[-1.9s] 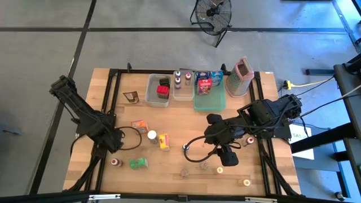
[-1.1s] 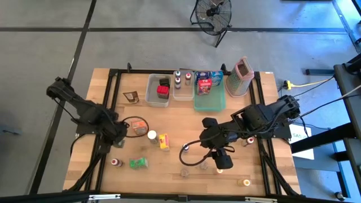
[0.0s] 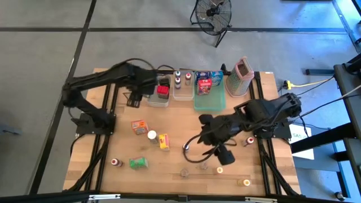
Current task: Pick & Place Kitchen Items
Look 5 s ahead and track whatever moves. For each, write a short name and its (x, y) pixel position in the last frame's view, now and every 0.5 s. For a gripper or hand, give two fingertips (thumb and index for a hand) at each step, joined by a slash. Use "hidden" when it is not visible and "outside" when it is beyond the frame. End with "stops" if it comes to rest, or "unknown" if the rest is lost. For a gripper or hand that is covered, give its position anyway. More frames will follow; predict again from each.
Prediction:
green-lidded spice jar: (147, 92) (149, 87) (151, 81) (153, 76) (154, 76) (155, 77) stops
human hand: outside outside outside (124, 200)/(120, 194) (127, 198)/(123, 192) (132, 196)/(128, 189) (136, 192)/(132, 185) (138, 188)/(134, 181) (138, 187)/(135, 179) stops
robot's left gripper: (142, 87)/(140, 95) (152, 75)/(151, 82) (150, 73)/(149, 80) (148, 71)/(147, 78) (149, 72)/(148, 79) (151, 75)/(150, 81) (153, 77)/(152, 83) stops
robot's right gripper: (203, 154)/(198, 143) (210, 147)/(205, 136) (216, 143)/(210, 133) (219, 131)/(213, 121) (219, 125)/(213, 116) stops

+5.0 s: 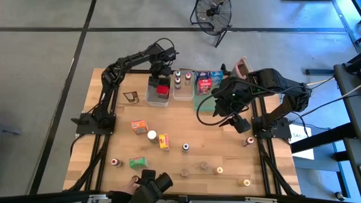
human hand: (139, 186)/(136, 177) (139, 185)/(136, 176) (140, 184)/(137, 175) (131, 187)/(129, 178) outside outside outside outside outside outside outside
robot's left gripper: (154, 75)/(153, 82) (155, 75)/(153, 82) (155, 74)/(154, 82) (152, 70)/(150, 79) (153, 73)/(151, 84) (152, 84)/(151, 95) (152, 95)/(150, 107) (147, 107)/(142, 121) (121, 129)/(114, 144) (109, 144)/(102, 159) (108, 141)/(103, 156)
robot's right gripper: (219, 126)/(214, 117) (219, 126)/(213, 117) (220, 127)/(214, 117) (221, 127)/(215, 118) (219, 127)/(213, 117) (218, 135)/(212, 126) (218, 149)/(212, 139) (211, 150)/(207, 139) (198, 144)/(194, 132) (182, 144)/(181, 132) (180, 153)/(176, 141)

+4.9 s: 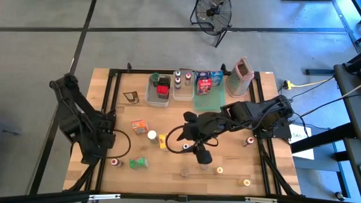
robot's left gripper: (108, 141)/(103, 155) (112, 149)/(108, 164) (115, 152)/(110, 166) (116, 153)/(111, 166) (119, 156)/(113, 169) (118, 156)/(112, 169) (120, 156)/(115, 167) (120, 159)/(116, 167) (115, 157)/(113, 163) (110, 145)/(107, 151) (125, 127)/(122, 132)
robot's right gripper: (181, 152)/(178, 141) (183, 156)/(179, 145) (185, 159)/(180, 148) (184, 159)/(180, 148) (184, 159)/(180, 148) (183, 159)/(179, 148) (183, 159)/(179, 148) (183, 159)/(179, 147) (183, 159)/(179, 148) (186, 165)/(182, 153) (185, 166)/(182, 154)

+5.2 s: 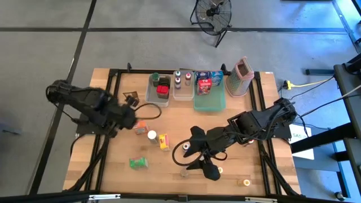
small red-capped bottle: hidden hidden (180, 92) (181, 87) (180, 85) (179, 86) stops
robot's left gripper: (134, 118)/(130, 123) (162, 98)/(159, 103) (180, 89)/(178, 94) (179, 82)/(179, 86) (179, 84)/(180, 88) stops
robot's right gripper: (187, 169)/(185, 157) (199, 164)/(195, 153) (214, 159)/(208, 148) (217, 146)/(212, 135) (219, 142)/(214, 131) stops

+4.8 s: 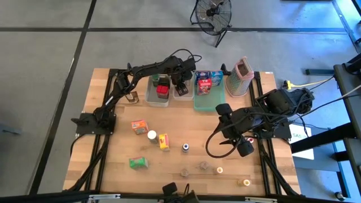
robot's left gripper: (178, 85)/(180, 89) (178, 85)/(180, 90) (177, 85)/(179, 90) (179, 79)/(181, 84) (175, 72)/(177, 79) (158, 68)/(161, 75) (149, 83)/(151, 91) (132, 94)/(132, 102) (126, 116)/(122, 124) (126, 118)/(124, 126) (128, 115)/(125, 124)
robot's right gripper: (220, 144)/(214, 133) (220, 144)/(214, 133) (219, 144)/(214, 133) (219, 143)/(214, 132) (220, 143)/(215, 132) (220, 144)/(216, 133) (213, 153)/(210, 142) (191, 151)/(189, 137) (180, 155)/(179, 138) (173, 164)/(171, 145) (170, 164)/(169, 146)

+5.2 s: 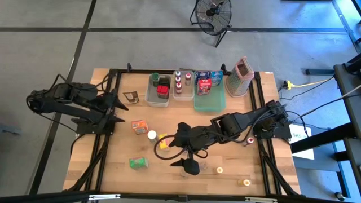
robot's left gripper: (129, 111)/(126, 121) (128, 108)/(126, 120) (124, 105)/(125, 116) (128, 116)/(127, 126) (128, 117)/(129, 127) (130, 120)/(130, 130) (131, 122)/(130, 132) (131, 121)/(131, 132) (131, 118)/(132, 131) (133, 118)/(134, 130) (134, 118)/(136, 131)
robot's right gripper: (171, 165)/(169, 147) (169, 155)/(168, 137) (169, 155)/(169, 138) (170, 158)/(169, 140) stops

